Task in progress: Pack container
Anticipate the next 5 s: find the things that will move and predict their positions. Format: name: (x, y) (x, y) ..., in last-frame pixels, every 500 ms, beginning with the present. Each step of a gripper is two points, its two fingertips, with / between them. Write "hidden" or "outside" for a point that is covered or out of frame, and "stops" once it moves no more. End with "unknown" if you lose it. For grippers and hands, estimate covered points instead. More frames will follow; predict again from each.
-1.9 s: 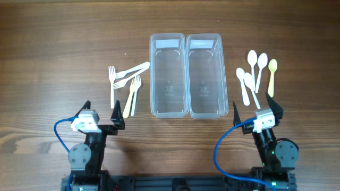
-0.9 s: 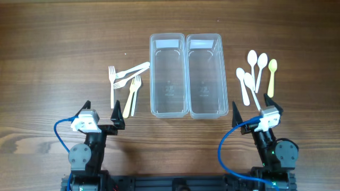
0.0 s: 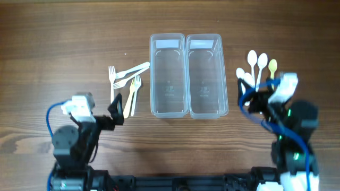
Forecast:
white plastic spoon: (252, 90) (252, 90) (252, 90) (252, 90) (252, 90) (253, 90) (250, 89) (229, 80) (208, 71) (195, 81) (195, 81)
robot's left gripper: (92, 94)/(120, 95) (94, 69)/(121, 67) (96, 73)/(122, 70) stops
robot's right gripper: (240, 79)/(266, 78) (247, 43)/(275, 43) (244, 58)/(267, 62) (247, 81)/(260, 84) (248, 92)/(260, 95) (251, 94)/(257, 96) (253, 96)/(254, 96) (243, 66)/(244, 66) (207, 74)/(208, 74) (209, 57)/(221, 55) (245, 72)/(255, 74)

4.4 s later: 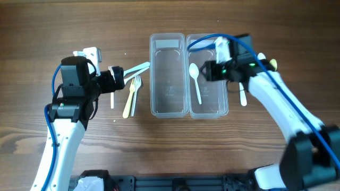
white spoon with wide handle: (241, 86) (241, 86) (241, 86) (242, 86) (242, 57) (208, 68) (204, 75) stops
robot's right gripper: (201, 70)/(211, 69) (248, 64)/(259, 65) (238, 84)/(247, 85) (241, 85)/(243, 86) (244, 59)/(246, 59) (200, 68)/(202, 68) (227, 40)/(245, 39) (258, 66)/(269, 67) (252, 71)/(262, 71) (253, 68)/(262, 67) (253, 73)/(258, 73)

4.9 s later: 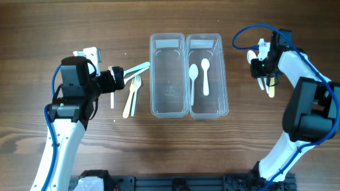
white plastic spoon: (255, 67) (250, 68) (230, 50) (204, 60) (197, 71) stops
white plastic spoon: (264, 71) (265, 71) (265, 71) hidden hidden (265, 71) (265, 71) (262, 71) (242, 41) (216, 68) (207, 80)
robot's right gripper: (253, 73)/(258, 72) (255, 76)/(255, 76) (230, 48)/(231, 48) (202, 68)/(208, 68) (256, 31)/(274, 31) (258, 67)/(270, 67) (256, 76)/(267, 76) (261, 75)/(262, 75) (243, 45)/(244, 45) (204, 68)/(212, 68) (268, 36)/(288, 36)

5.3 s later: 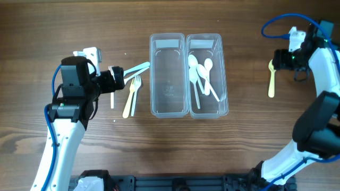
yellow plastic spoon: (272, 77) (272, 78) (271, 75) (256, 58) (214, 59) (198, 79) stops
robot's left gripper: (96, 73)/(122, 70) (96, 73)/(122, 70) (96, 73)/(122, 70) (96, 73)/(122, 70) (96, 73)/(122, 70) (96, 73)/(122, 70) (103, 76)/(128, 74) (98, 87)/(119, 83) (103, 86)/(121, 87) (106, 83)/(119, 85) (108, 87)/(119, 89)
robot's right gripper: (273, 64)/(291, 64) (267, 79)/(275, 80) (271, 80)/(272, 80) (254, 53)/(256, 53) (208, 63)/(210, 63) (230, 43)/(249, 44) (277, 41)/(297, 55) stops

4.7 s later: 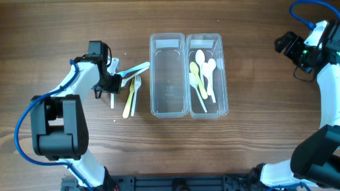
white plastic fork: (112, 84) (113, 86) (108, 87) (136, 86) (164, 84) (181, 83) stops
robot's left gripper: (107, 87)/(119, 89) (113, 89)/(115, 89) (109, 90)/(110, 90) (151, 56)/(151, 56) (172, 76)/(177, 77) (134, 64)/(162, 69) (127, 91)/(142, 96) (131, 97)/(142, 100) (129, 94)/(143, 98) (124, 89)/(138, 93) (126, 93)/(138, 96)

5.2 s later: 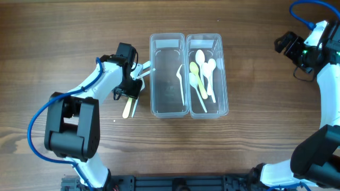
yellow plastic fork: (130, 98) (129, 99) (127, 86) (157, 68) (172, 83) stops
white plastic fork: (138, 95) (140, 95) (140, 95) (140, 95) (140, 95) (140, 95) (139, 96) (133, 88) (159, 72) (162, 90) (162, 90)
robot's left gripper: (127, 91)/(138, 95) (131, 94)/(133, 95) (131, 79)/(132, 79) (168, 66)/(169, 66) (148, 69)/(163, 71) (132, 84)/(146, 88) (135, 96)/(145, 99) (135, 98)/(135, 98) (157, 62)/(157, 62) (163, 75)/(174, 77) (118, 60)/(130, 67)

